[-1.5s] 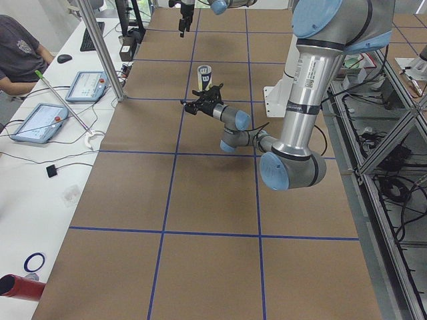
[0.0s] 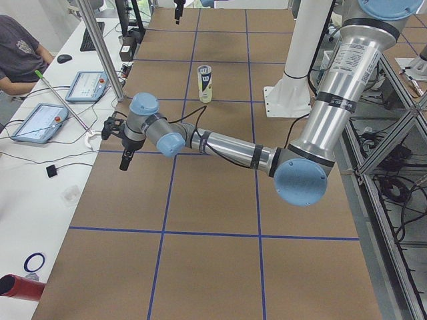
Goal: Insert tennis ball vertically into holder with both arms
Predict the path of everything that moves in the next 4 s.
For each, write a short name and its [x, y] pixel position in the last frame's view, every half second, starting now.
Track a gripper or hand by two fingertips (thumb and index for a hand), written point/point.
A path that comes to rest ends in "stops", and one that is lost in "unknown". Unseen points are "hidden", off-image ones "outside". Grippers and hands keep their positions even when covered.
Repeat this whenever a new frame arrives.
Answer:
person's hand: outside outside outside outside outside outside outside [41, 64]/[45, 68] [38, 71]/[44, 78]
robot's left gripper: [125, 172]/[132, 154] [138, 188]/[144, 169] [150, 188]/[150, 166] [154, 202]/[158, 180] [159, 224]/[165, 202] [172, 223]/[176, 201] [177, 220]/[180, 197] [172, 215]/[176, 193] [171, 214]/[175, 192]
robot's right gripper: [178, 23]/[181, 16] [183, 20]/[185, 13] [190, 13]/[191, 8] [194, 10]/[195, 5] stops

